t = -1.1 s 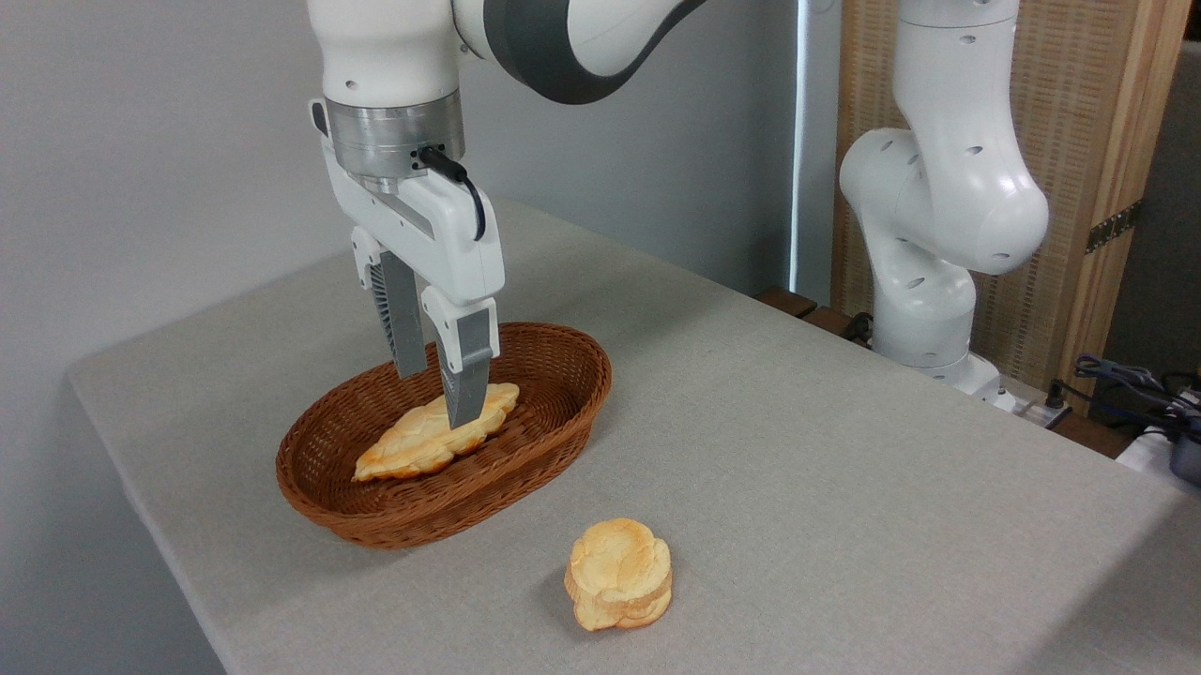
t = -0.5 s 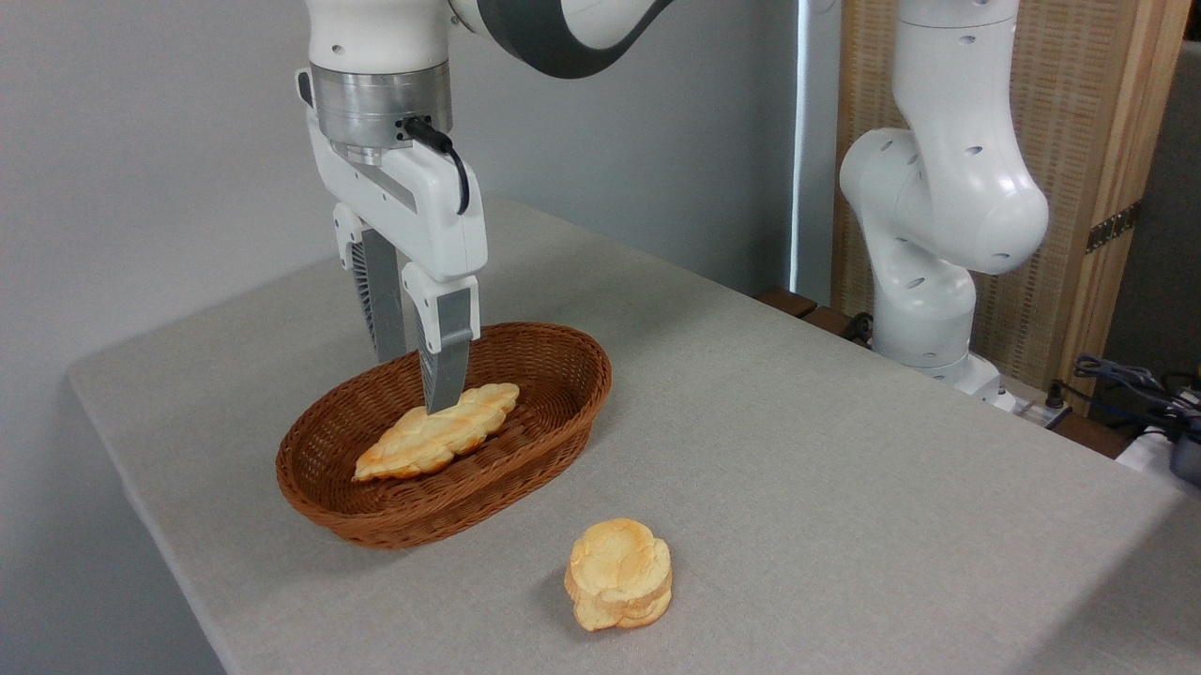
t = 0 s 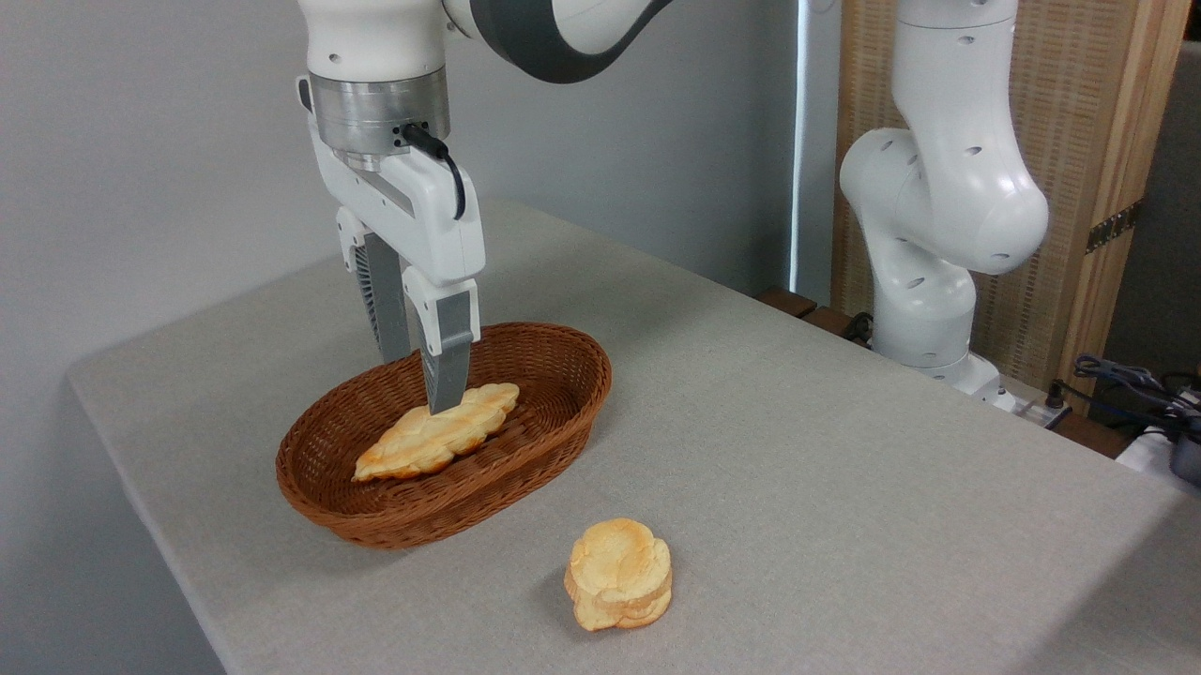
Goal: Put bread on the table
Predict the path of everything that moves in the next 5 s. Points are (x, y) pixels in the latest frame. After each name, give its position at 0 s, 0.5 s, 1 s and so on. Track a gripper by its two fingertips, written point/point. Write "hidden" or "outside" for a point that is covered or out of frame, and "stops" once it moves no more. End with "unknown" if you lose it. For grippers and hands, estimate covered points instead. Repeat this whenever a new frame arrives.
long golden bread: (437, 433) (437, 433) (437, 433) (437, 433) (437, 433) (437, 433) (433, 433) (407, 401) (438, 439) (467, 483) (494, 537)
robot gripper: (394, 360)/(445, 411) (413, 356)/(450, 401) (437, 373)/(471, 416) (442, 398)/(473, 443) (441, 409)/(471, 454) (443, 412)/(469, 454) (445, 416)/(463, 446) (424, 384)/(439, 414) (446, 412)/(478, 448) (470, 450)/(512, 490) (497, 502)/(539, 542)

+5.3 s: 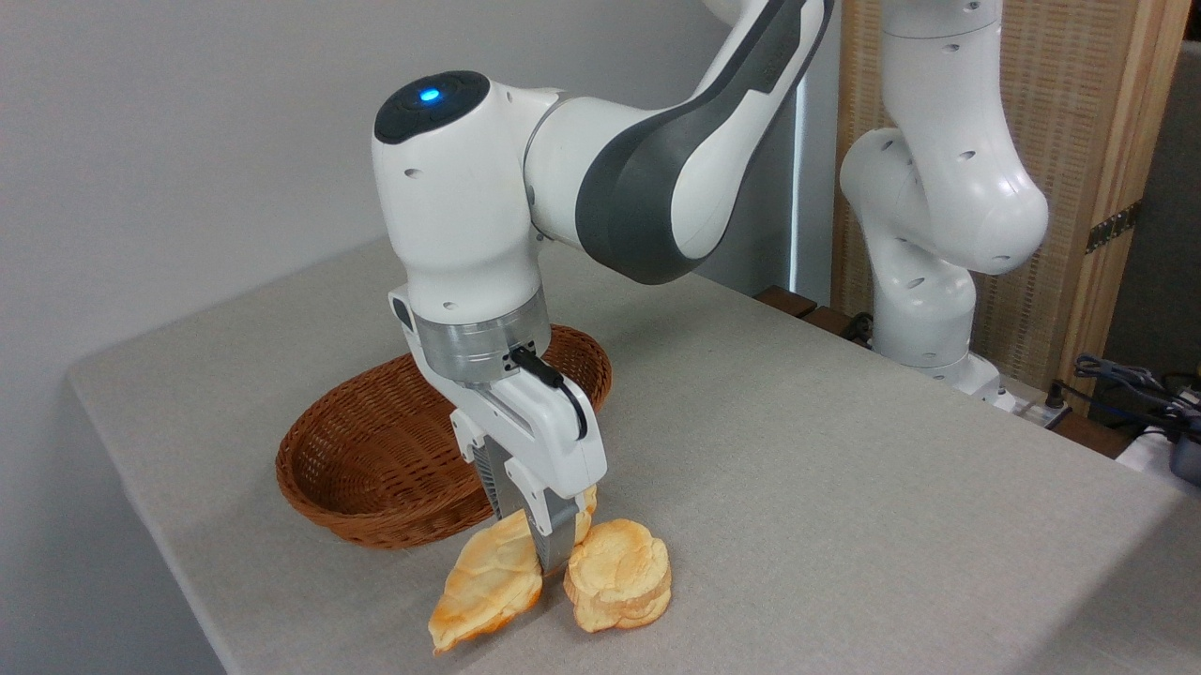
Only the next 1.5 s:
robot gripper: (512, 533)/(555, 574) (503, 523)/(562, 576) (450, 479)/(507, 538) (383, 417)/(435, 476)

